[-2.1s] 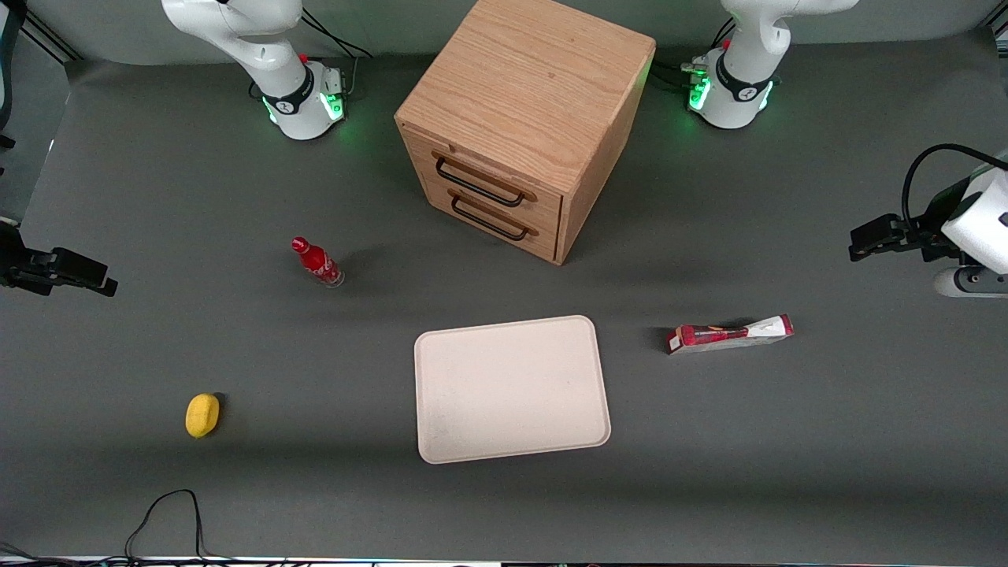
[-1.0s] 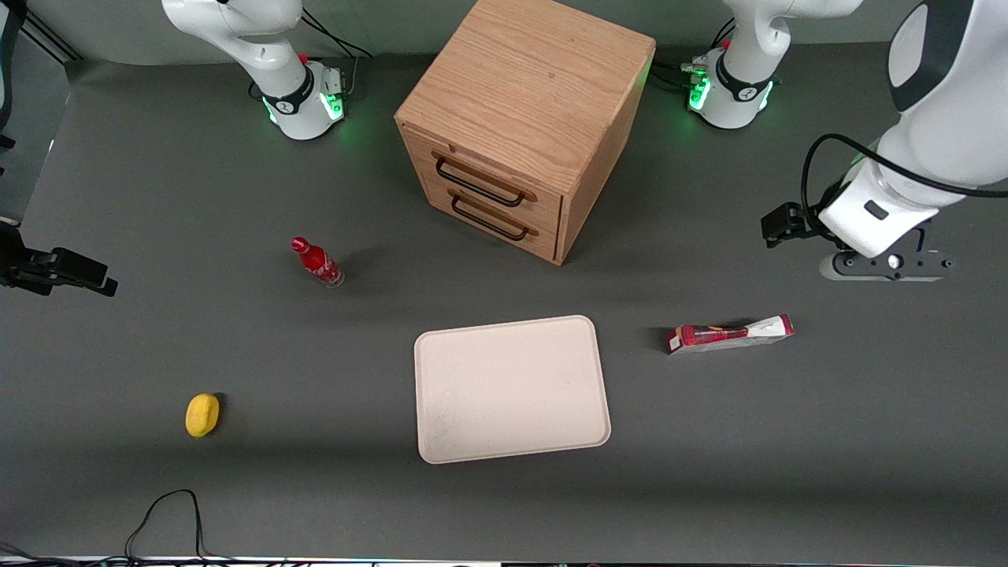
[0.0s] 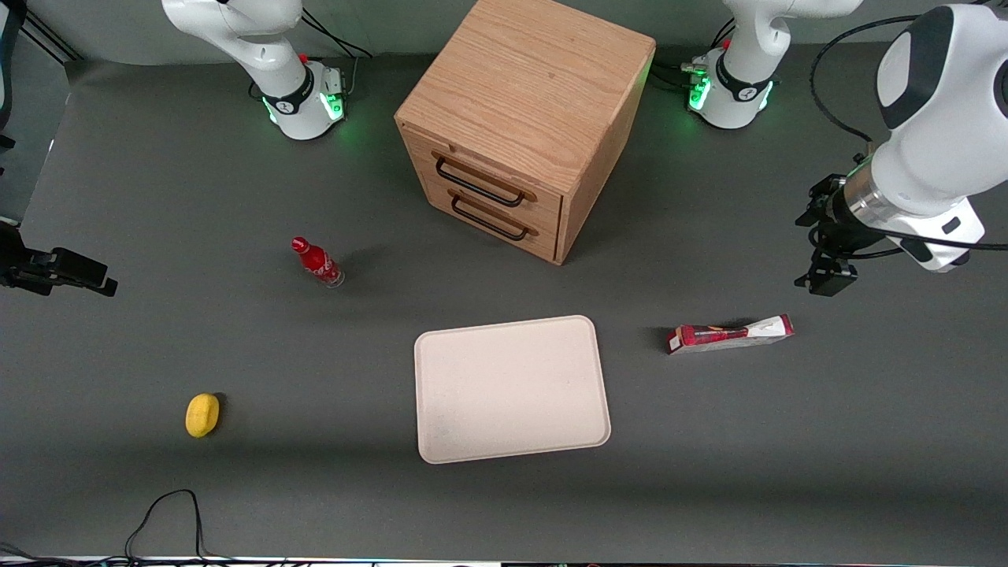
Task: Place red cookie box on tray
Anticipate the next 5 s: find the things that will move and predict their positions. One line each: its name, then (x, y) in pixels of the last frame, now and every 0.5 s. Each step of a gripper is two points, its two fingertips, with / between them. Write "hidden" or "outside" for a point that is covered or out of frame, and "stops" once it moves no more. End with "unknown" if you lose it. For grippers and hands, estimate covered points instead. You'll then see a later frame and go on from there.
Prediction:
red cookie box: (729, 334) (729, 334) (729, 334) (729, 334) (729, 334) (732, 335) (751, 328) (766, 313) (761, 302) (741, 294) (642, 291)
gripper: (801, 283)/(801, 227) (790, 317)/(775, 265) (760, 341)/(745, 295) (743, 352)/(730, 309) (737, 345)/(730, 319) (733, 333)/(733, 332) (752, 335)/(751, 333) (818, 290)/(817, 288) (851, 270)/(850, 268) (745, 297)/(746, 295) (616, 287)/(618, 286)

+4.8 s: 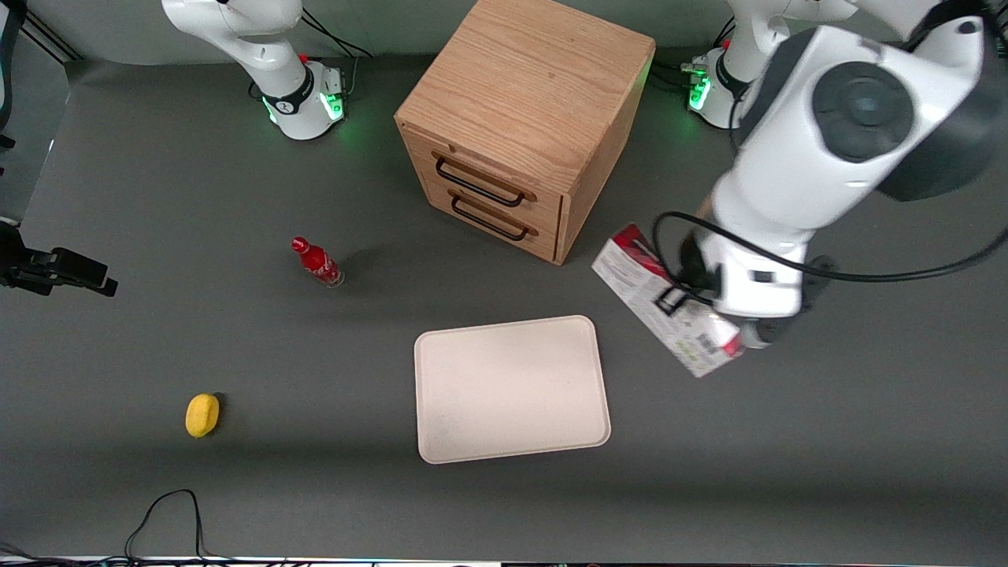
red cookie box: (669, 301) (605, 278) (581, 307) (583, 340) (584, 364) stops
gripper: (671, 303)/(672, 301) (574, 270)/(575, 270) (581, 305)/(583, 305) (576, 349)/(578, 348) (580, 369)/(582, 369) (577, 375)/(590, 373) (567, 362)/(614, 355) (589, 286)/(648, 277) (696, 258)/(759, 245) (803, 249)/(868, 241) (847, 251)/(914, 245)

